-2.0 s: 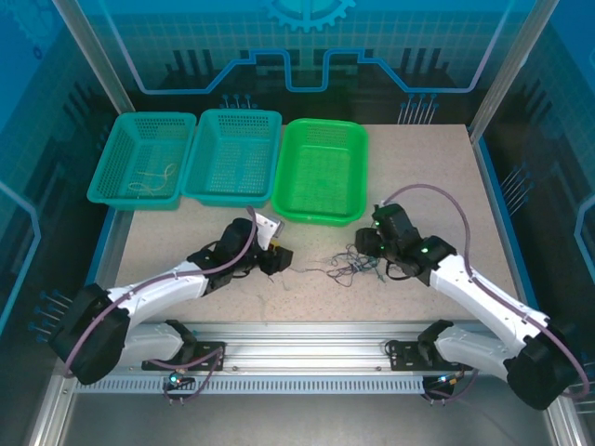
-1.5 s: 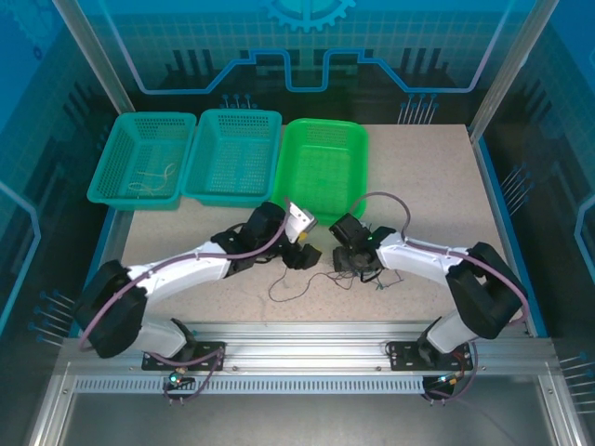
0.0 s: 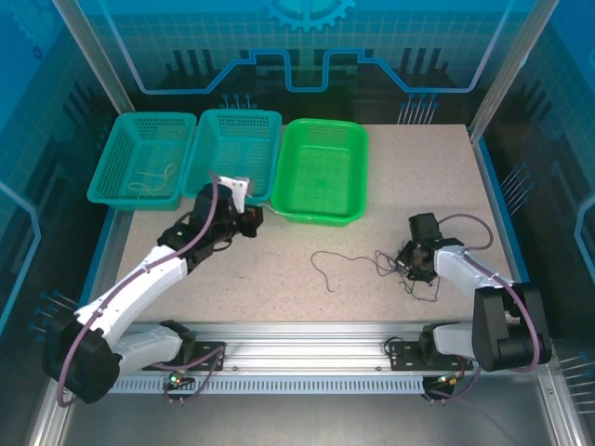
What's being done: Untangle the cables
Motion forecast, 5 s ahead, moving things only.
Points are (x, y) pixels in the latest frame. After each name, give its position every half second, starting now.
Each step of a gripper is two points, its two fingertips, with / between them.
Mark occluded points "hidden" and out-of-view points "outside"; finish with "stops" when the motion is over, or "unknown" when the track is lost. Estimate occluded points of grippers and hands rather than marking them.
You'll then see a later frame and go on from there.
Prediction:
white cable: (271, 210) (214, 139) (139, 100) (147, 128) (154, 155) (158, 171) (158, 171) (158, 171) (158, 171) (158, 171) hidden
black cable: (350, 264) (346, 263) (345, 261) (344, 261) (343, 262) (342, 262) (344, 260) (342, 257) (331, 218) (245, 182) (226, 149)
white cable: (405, 259) (402, 256) (397, 253) (394, 252) (391, 252) (386, 250) (376, 241) (390, 232) (413, 240) stops
green cable: (413, 270) (410, 270) (411, 266) (411, 265) (412, 264) (412, 262) (415, 259) (426, 258) (436, 259) (443, 261) (443, 262)
black cable: (409, 275) (405, 274) (402, 269) (399, 269) (396, 268) (392, 266) (382, 258) (391, 250) (405, 253) stops
black cable: (412, 276) (408, 275) (405, 270) (402, 270) (400, 269) (396, 267) (388, 260) (398, 252) (410, 257) (417, 260) (416, 258)
green cable: (408, 267) (404, 267) (401, 262) (398, 262) (395, 261) (391, 260) (385, 252) (397, 245) (411, 249) stops
robot's left gripper: (261, 210)/(261, 210) (207, 95)/(207, 95) (121, 49)/(122, 49) (130, 118)/(136, 116) (159, 104)/(178, 96) (302, 216)/(319, 222) (347, 252)/(358, 272) (346, 250)/(347, 250) (311, 195)/(312, 196) (242, 127)/(243, 127) (208, 90)/(209, 90)
robot's right gripper: (410, 266)/(410, 266) (401, 260)/(401, 260) (401, 252)/(401, 253) (396, 254)/(396, 254) (395, 251)/(395, 251) (389, 254)/(390, 254) (383, 247)/(383, 247) (389, 233)/(389, 233) (424, 249)/(425, 249) (428, 249)/(429, 250) (429, 245)/(429, 246)

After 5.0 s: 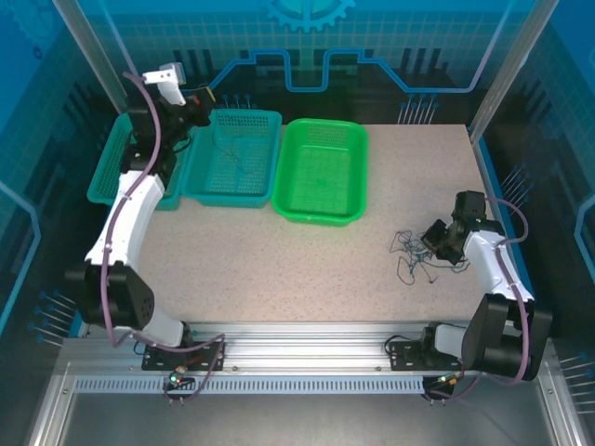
black cable: (226, 149) (231, 152) (234, 147) (233, 157) (233, 167) (236, 168) (240, 166) stops
white cable: (416, 242) (410, 235) (409, 231) (409, 232) (409, 232) (389, 230) (364, 226) (358, 227) (356, 225) (326, 195) (284, 158)
black cable: (408, 254) (401, 250) (400, 246) (400, 247) (400, 247) (382, 246) (359, 245) (354, 246) (353, 247) (316, 249) (314, 248)
black cable: (416, 258) (410, 255) (409, 251) (409, 251) (409, 252) (391, 248) (368, 244) (363, 244) (363, 245) (320, 250) (320, 250)
green cable: (415, 250) (409, 245) (408, 242) (408, 242) (408, 242) (389, 240) (365, 237) (360, 238) (359, 240) (321, 242) (322, 242)
robot's left gripper: (208, 90)/(209, 90) (217, 100)/(217, 100) (255, 98)/(256, 98) (242, 103)/(243, 103) (229, 126)/(230, 126) (226, 114)/(245, 115) (326, 180)/(335, 196) (350, 227)/(352, 230) (345, 217)/(345, 217) (328, 184)/(328, 184) (321, 161)/(321, 161)
robot's right gripper: (429, 245)/(429, 246) (421, 240)/(422, 241) (421, 235)/(421, 236) (421, 236)/(421, 236) (421, 236)/(421, 237) (415, 232)/(415, 233) (376, 224)/(376, 224) (367, 226)/(368, 226) (381, 229)/(384, 229) (403, 242)/(409, 245) (335, 244)/(351, 243)

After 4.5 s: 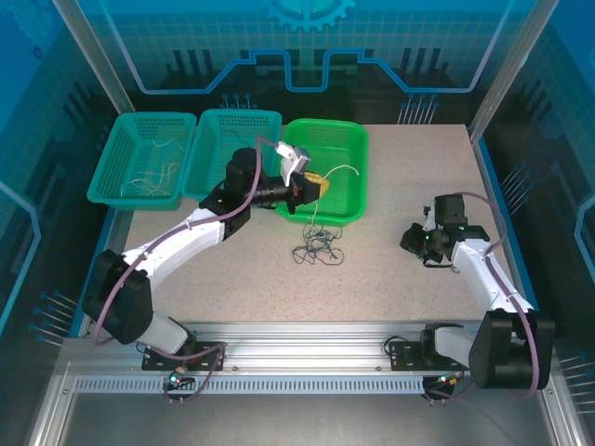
white cable: (326, 195) (284, 158) (241, 120) (200, 112) (160, 150) (136, 174) stops
green cable: (446, 263) (452, 261) (457, 259) (460, 258) (460, 258) (454, 260) (444, 263) (446, 264) (432, 230) (387, 174) (342, 174)
robot's left gripper: (328, 184)/(328, 185) (321, 162)/(322, 162) (265, 97)/(266, 98) (167, 73)/(168, 73) (108, 100)/(109, 100) (119, 121)/(138, 112) (234, 118)/(250, 121) (310, 178)/(317, 198) (312, 176)/(320, 199) (300, 162)/(314, 182) (292, 180)/(307, 193)
robot's right gripper: (404, 243)/(409, 246) (336, 243)/(352, 243) (337, 260)/(346, 260) (339, 243)/(355, 243) (348, 248)/(365, 248) (385, 234)/(404, 240) (434, 234)/(451, 248) (442, 250)/(457, 266) (446, 240)/(447, 240) (370, 168)/(370, 168) (341, 161)/(354, 163)

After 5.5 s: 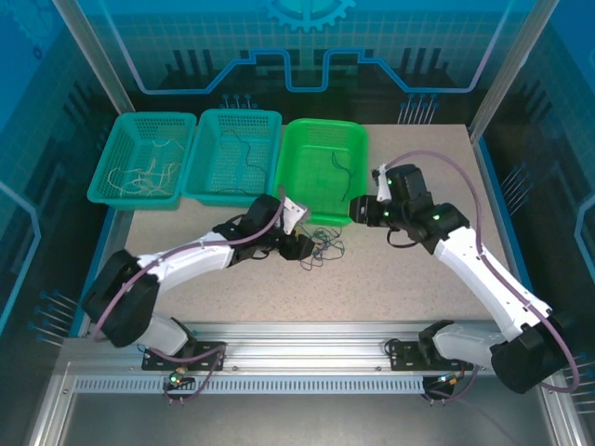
black cable: (311, 245) (313, 247) (317, 248) (321, 248) (325, 249) (336, 256) (338, 257) (340, 257) (346, 257) (345, 259) (337, 256)
black cable: (320, 250) (320, 250) (324, 251) (327, 251) (331, 252) (343, 258) (345, 259) (351, 260) (369, 261) (362, 262) (360, 263)
green cable: (324, 242) (324, 242) (326, 242) (328, 242) (329, 242) (341, 246) (345, 246) (352, 248) (374, 251) (370, 250) (368, 253)
robot's left gripper: (300, 237)/(313, 246) (305, 244)/(307, 246) (310, 251)/(310, 251) (306, 232)/(317, 241) (293, 223)/(310, 237) (302, 237)/(322, 244) (323, 252)/(341, 259) (329, 257)/(330, 257) (317, 250)/(318, 250) stops
robot's right gripper: (353, 207)/(366, 208) (349, 216)/(362, 217) (343, 237)/(361, 239) (322, 256)/(345, 259) (343, 258)/(346, 258) (358, 262)/(359, 262) (359, 262)/(359, 262) (360, 265)/(360, 265) (401, 274)/(404, 276) (357, 251)/(380, 255) (365, 259)/(369, 259)

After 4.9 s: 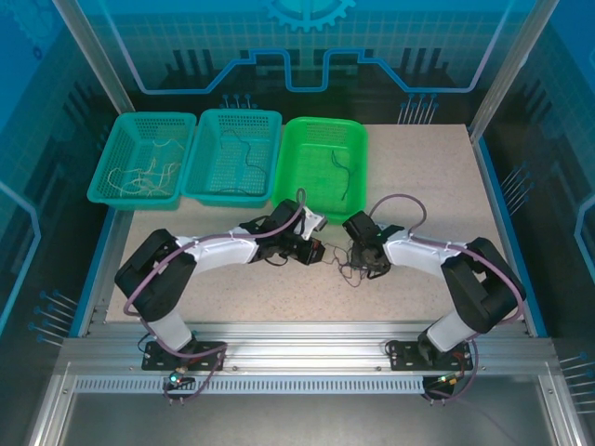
black cable: (342, 259) (318, 242) (347, 246) (354, 253) (342, 251) (334, 247) (331, 243) (295, 214) (271, 210) (260, 210) (233, 172)
black cable: (361, 264) (358, 257) (369, 260) (370, 250) (365, 238) (365, 236) (391, 258) (333, 268) (261, 250) (258, 251) (269, 251)
green cable: (368, 254) (367, 251) (377, 252) (374, 239) (366, 224) (366, 222) (395, 251) (331, 263) (255, 248) (259, 252) (280, 257)
robot's left gripper: (323, 255)/(324, 255) (288, 224)/(288, 224) (210, 157)/(211, 157) (284, 201)/(291, 210) (327, 221)/(330, 248) (343, 233)/(344, 234) (327, 224)/(327, 225) (286, 170)/(286, 171) (280, 168)/(280, 169) (269, 170)/(270, 170) (214, 133)/(215, 134)
robot's right gripper: (360, 259)/(373, 262) (362, 249)/(362, 249) (385, 259)/(386, 259) (374, 246)/(374, 247) (354, 219)/(354, 219) (354, 219)/(356, 218) (411, 250)/(415, 253) (419, 253)/(421, 255) (326, 264)/(346, 259) (258, 250)/(278, 237) (265, 246)/(271, 243)

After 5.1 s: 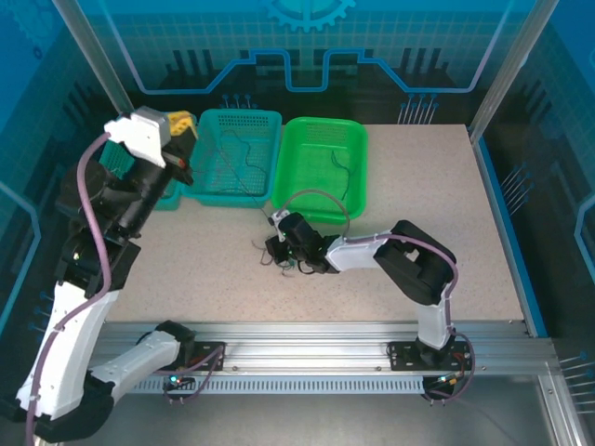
black cable: (228, 164) (186, 121) (116, 79) (142, 79) (164, 79) (200, 116) (222, 150) (230, 160) (234, 163) stops
black cable: (271, 251) (289, 240) (314, 254) (322, 260) (324, 264) (324, 264) (327, 265) (328, 262) (327, 254) (322, 241) (321, 236)
green cable: (284, 258) (300, 243) (325, 242) (335, 246) (338, 247) (338, 247) (343, 246) (342, 242) (339, 234) (334, 215) (332, 206)
robot's left gripper: (188, 113)/(189, 114) (136, 82)/(137, 82) (84, 18)/(85, 17) (110, 16)/(111, 16) outside outside (217, 97)/(217, 97) (210, 104)/(231, 100) (269, 164)/(282, 180) (310, 221)/(313, 239) (315, 224)/(315, 224)
robot's right gripper: (270, 243)/(273, 241) (289, 226)/(291, 226) (323, 253)/(324, 253) (333, 258)/(334, 258) (336, 261)/(337, 261) (337, 261)/(338, 261) (340, 263)/(341, 262) (343, 258)/(345, 258) (332, 246)/(333, 246) (326, 228)/(327, 228) (327, 222)/(329, 222)

